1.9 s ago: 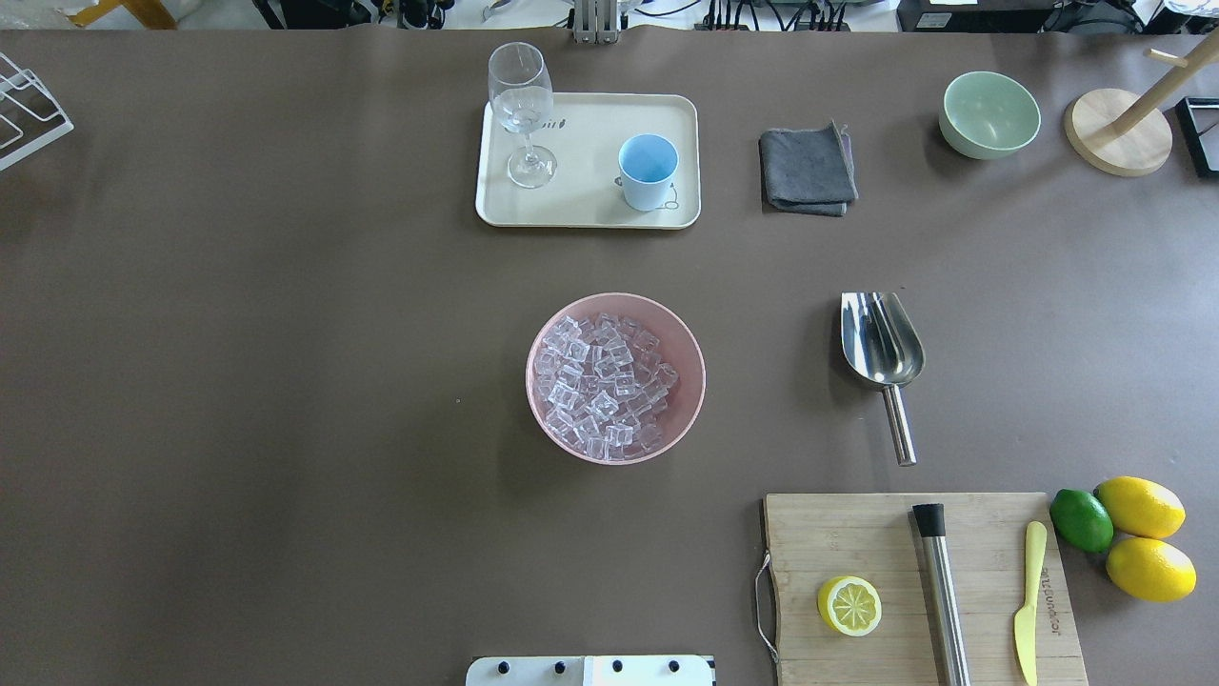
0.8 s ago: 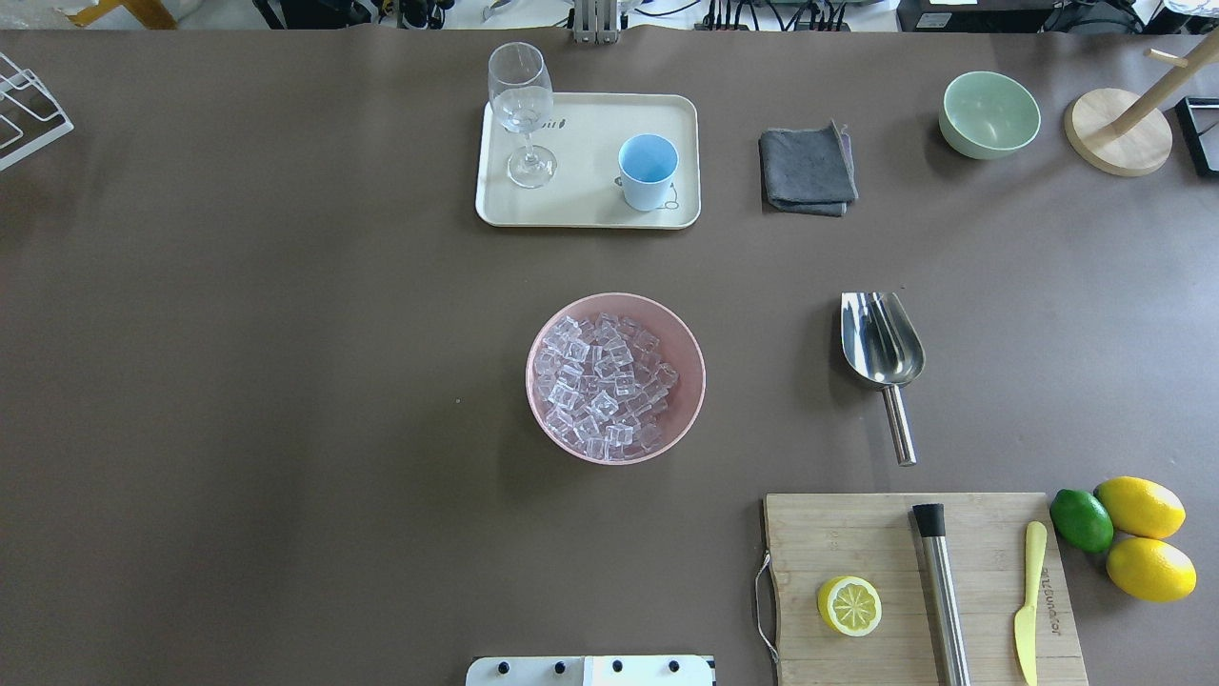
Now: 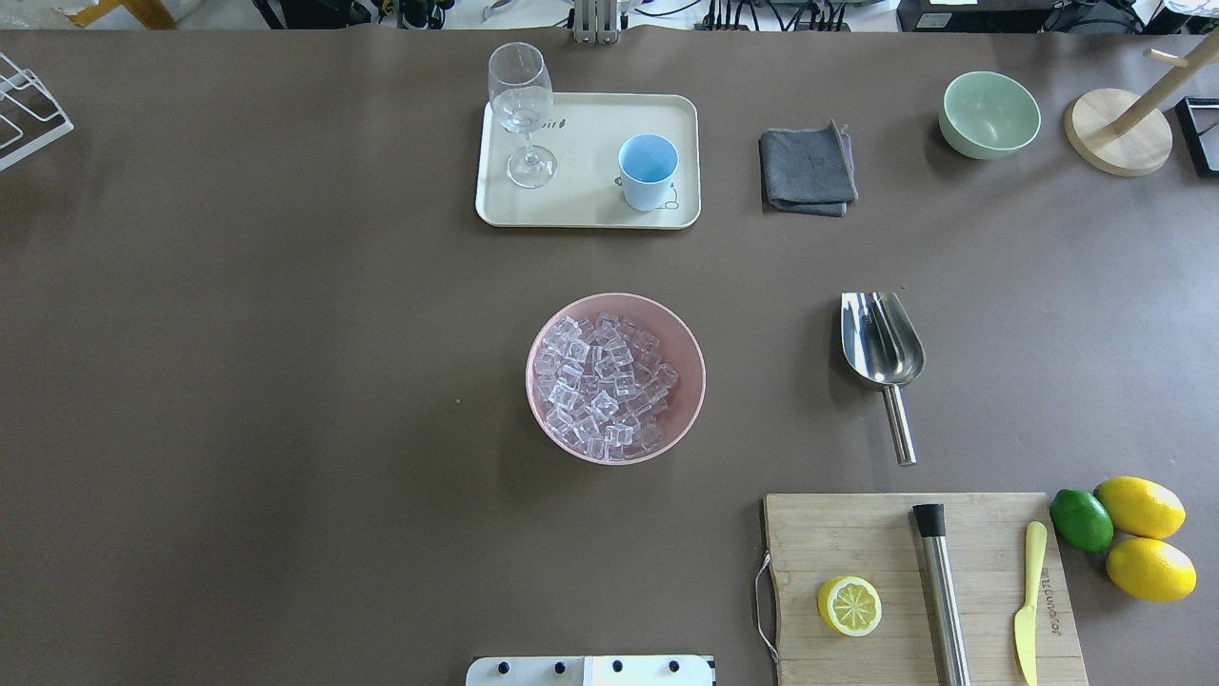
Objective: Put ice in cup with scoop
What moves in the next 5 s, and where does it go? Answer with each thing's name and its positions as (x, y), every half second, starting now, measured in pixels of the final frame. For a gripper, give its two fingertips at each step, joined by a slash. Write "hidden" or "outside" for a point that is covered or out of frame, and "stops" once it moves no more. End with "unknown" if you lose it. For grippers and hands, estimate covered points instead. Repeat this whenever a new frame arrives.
robot's left gripper: outside outside outside outside outside (18, 251)/(36, 312) (219, 292)/(218, 367) (342, 361)/(333, 440) (369, 378)/(358, 459) (382, 356)/(372, 440) (394, 333)/(393, 414)
robot's right gripper: outside outside (1131, 291)/(1208, 294) (1002, 334)/(1081, 339) (911, 398)/(988, 402) (881, 441)/(954, 439) (866, 451)/(937, 447) (853, 456)/(925, 450) (866, 460)/(938, 453) (871, 450)/(937, 445) (869, 437)/(930, 435)

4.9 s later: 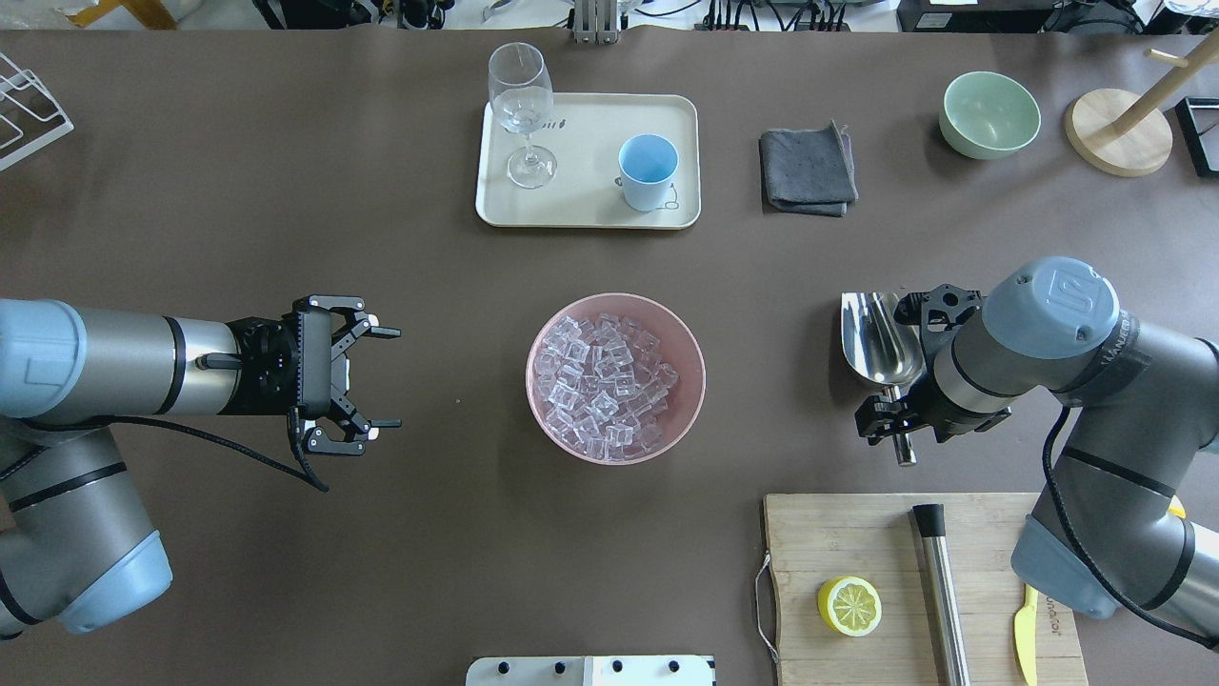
metal ice scoop: (886, 358) (886, 358) (887, 358) (886, 358) (928, 306) (979, 245) (1023, 211) (1035, 230) (1042, 223) (949, 264) (856, 305)
robot's left gripper: (394, 337)/(392, 418) (403, 316)/(406, 396) (427, 321)/(428, 400) (453, 341)/(449, 418) (479, 356)/(473, 430) (488, 358)/(482, 431) (493, 356)/(486, 429) (500, 358)/(493, 429) (516, 373)/(509, 444) (516, 375)/(517, 445) (513, 372)/(518, 441)
robot's right gripper: (870, 438)/(932, 436) (871, 435)/(924, 433) (877, 437)/(919, 436) (886, 439)/(902, 438) (914, 404)/(931, 402) (1018, 325)/(1036, 318) (1073, 294)/(1088, 283) (1106, 307)/(1120, 295) (1128, 290)/(1140, 275) (1075, 291)/(1084, 274) (966, 343)/(972, 324)

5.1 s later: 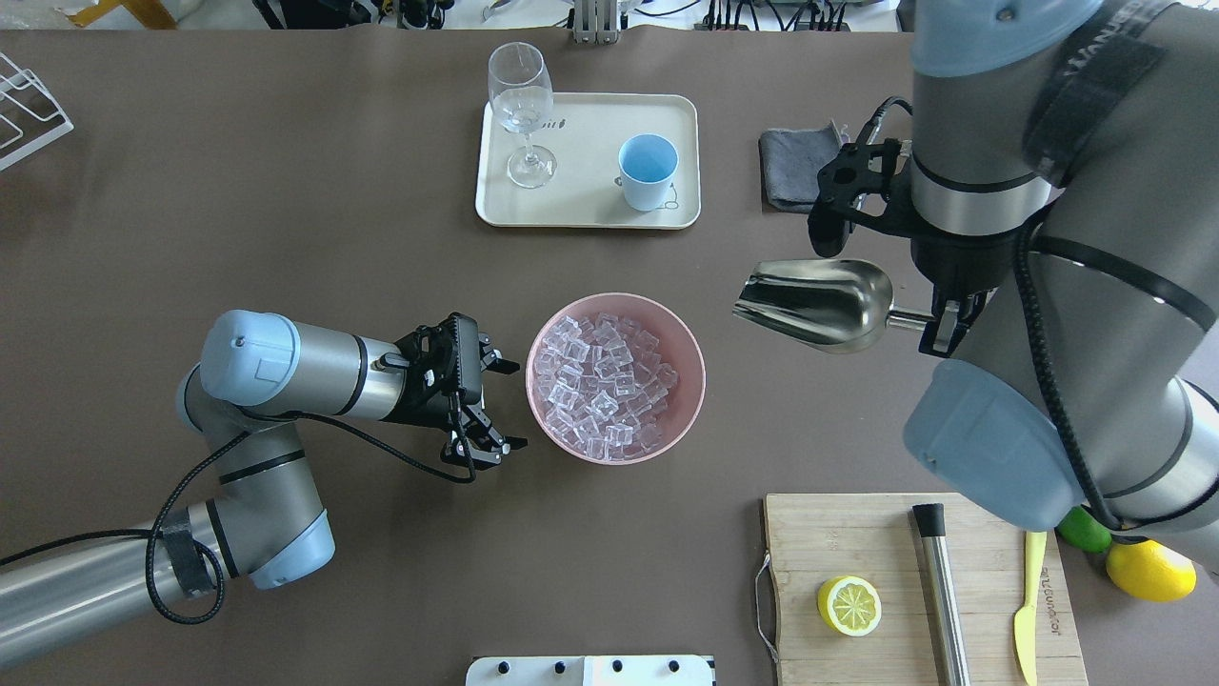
metal ice scoop: (844, 311) (778, 346) hidden hidden (715, 390) (698, 389) (686, 390) (673, 392) (676, 395) (694, 401) (708, 407)
robot's right gripper: (954, 352)/(961, 333) (881, 387)/(888, 368) (838, 402)/(847, 383) (808, 405)/(817, 384) (806, 420)/(813, 398) (788, 421)/(794, 400) (764, 418)/(770, 398) (750, 423)/(756, 404) (749, 426)/(755, 408) (778, 435)/(783, 417) (790, 438)/(794, 421)

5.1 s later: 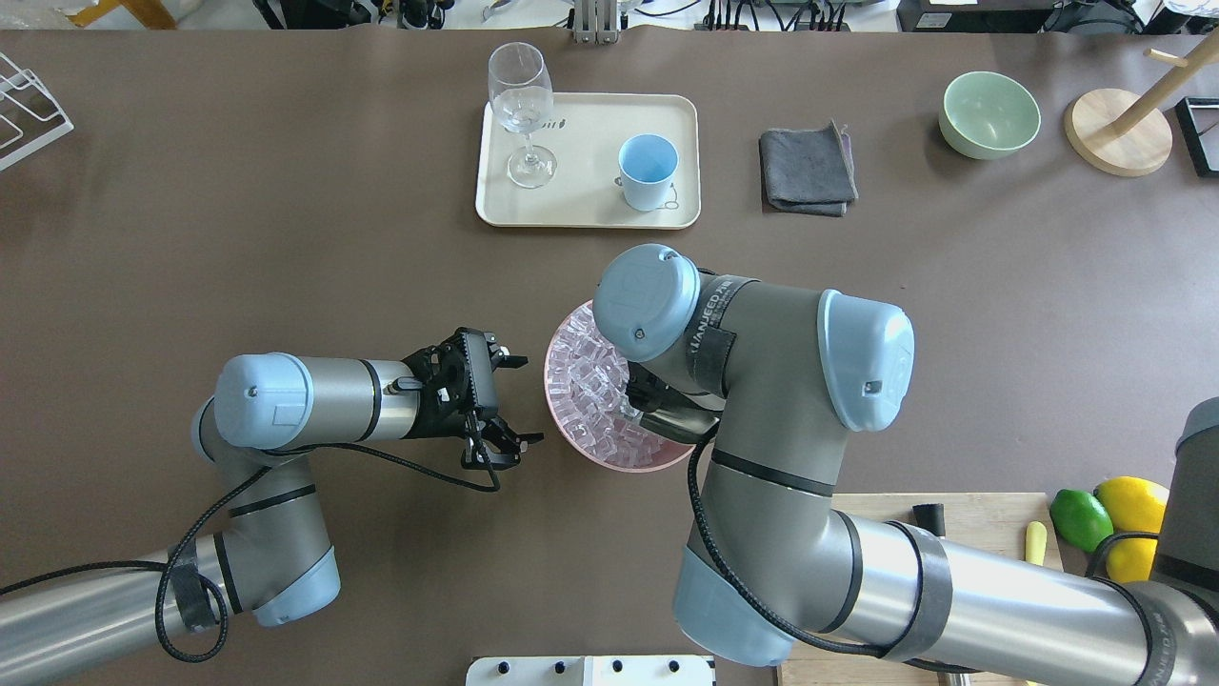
metal ice scoop: (709, 408) (705, 411) (701, 412) (697, 412) (693, 412) (689, 412) (685, 412) (681, 410) (678, 399) (677, 371) (698, 328)
pink bowl of ice: (634, 385) (643, 381) (644, 381) (642, 383) (640, 385) (635, 385) (632, 383) (625, 379) (616, 374) stops
clear ice cubes: (611, 389) (619, 390) (617, 391) (617, 391) (617, 393) (618, 395) (622, 396) (630, 395) (635, 384) (650, 356) (681, 314)
robot's right gripper: (791, 439)/(796, 421) (787, 440)/(791, 422) (783, 439)/(787, 422) (781, 439)/(785, 422) (776, 442)/(780, 425) (774, 444)/(777, 426) (772, 446)/(775, 428) (772, 446)/(775, 428) (767, 442)/(771, 424) (750, 432)/(758, 416) (754, 403)/(766, 390)

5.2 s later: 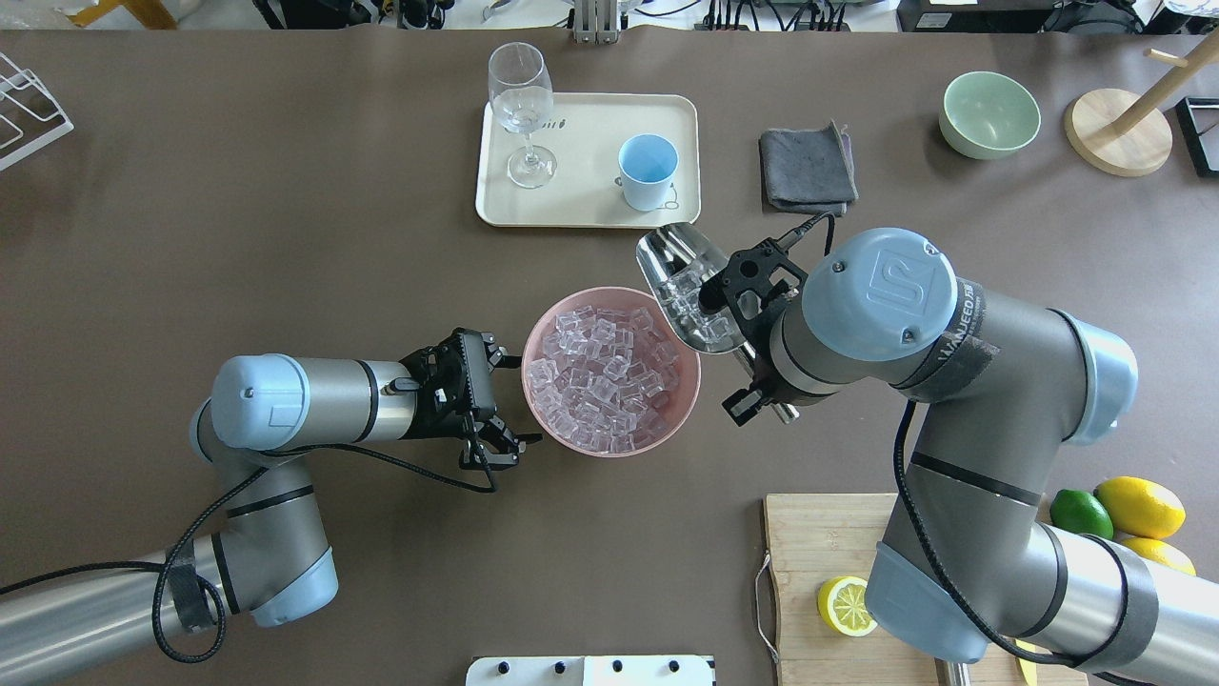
metal ice scoop: (707, 311) (709, 309) (712, 281) (699, 241) (671, 200) (649, 192) (649, 189) (648, 188) (646, 188) (648, 178) (650, 176)
clear ice cubes: (693, 297) (698, 302) (705, 276) (692, 228) (666, 184) (648, 180) (651, 177) (653, 176) (652, 174) (656, 165) (657, 160)
robot's left gripper: (521, 365)/(533, 434) (513, 343)/(530, 412) (510, 339)/(528, 407) (506, 347)/(520, 416) (456, 333)/(466, 403) (348, 318)/(359, 384) (230, 282)/(254, 343) (105, 262)/(143, 317) (24, 272)/(74, 318) (7, 286)/(61, 328) (5, 293)/(63, 330)
robot's right gripper: (755, 397)/(769, 386) (747, 406)/(762, 397) (748, 375)/(764, 367) (718, 329)/(735, 327) (669, 267)/(686, 268) (646, 267)/(664, 271) (649, 252)/(667, 257) (644, 253)/(662, 260) (635, 253)/(653, 261) (638, 241)/(655, 249) (640, 238)/(657, 247)

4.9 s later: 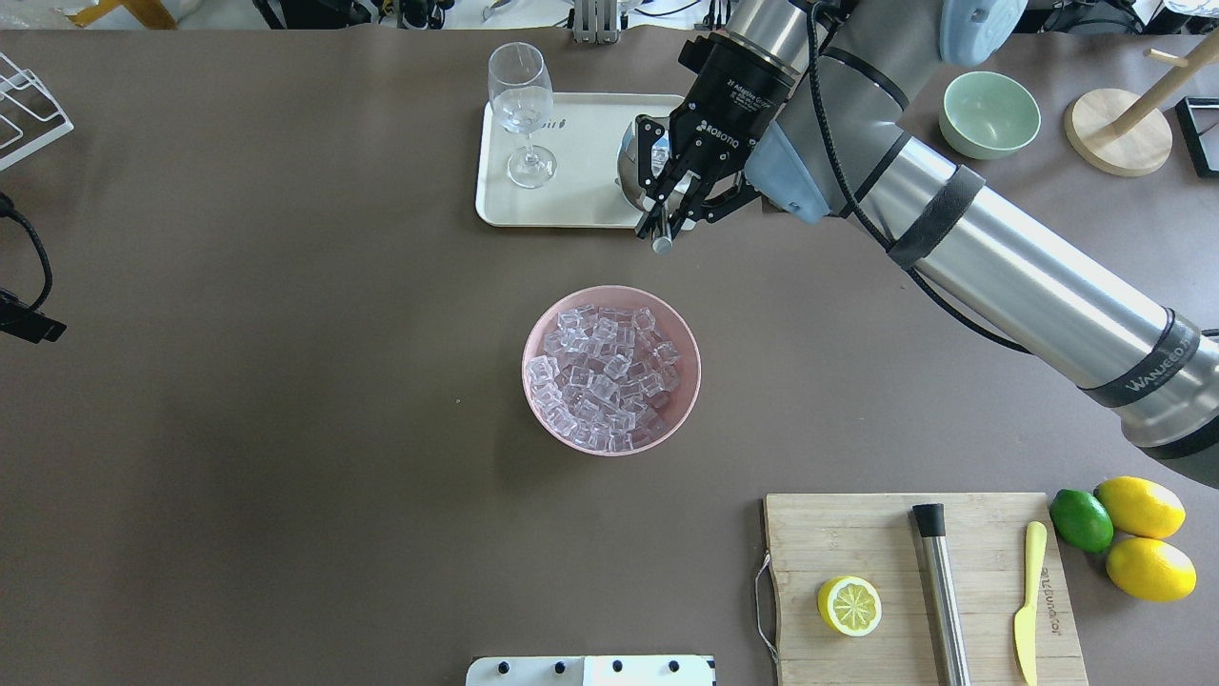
metal ice scoop: (649, 175) (651, 177) (652, 178) (654, 180) (665, 187) (768, 208) (846, 274) (880, 345) (883, 361) (878, 356) (874, 353)
robot's left gripper: (5, 292)/(63, 329) outside/(52, 331) outside outside outside stops
robot's right gripper: (639, 238)/(656, 247) (640, 238)/(657, 248) (641, 234)/(657, 244) (646, 233)/(662, 243) (658, 241)/(675, 251) (756, 290)/(773, 293) (850, 363)/(867, 363) (889, 441)/(906, 440) (891, 446)/(908, 445) (887, 441)/(904, 441) (877, 436)/(893, 435)

